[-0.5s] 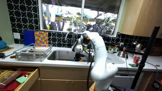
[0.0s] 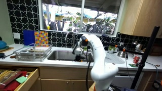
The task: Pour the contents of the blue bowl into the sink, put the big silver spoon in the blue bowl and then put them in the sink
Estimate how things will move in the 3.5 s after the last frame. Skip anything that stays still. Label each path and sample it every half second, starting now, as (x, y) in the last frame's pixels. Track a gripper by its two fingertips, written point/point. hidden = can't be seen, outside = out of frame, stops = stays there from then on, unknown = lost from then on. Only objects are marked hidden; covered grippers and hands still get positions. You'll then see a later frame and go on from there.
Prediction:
gripper: (77, 65)/(77, 65) (76, 65)/(76, 65) (77, 64)/(75, 64) (78, 62)/(74, 61) (78, 61)/(74, 60) (79, 59)/(74, 58) (79, 55)/(74, 54) (80, 52)/(75, 52)

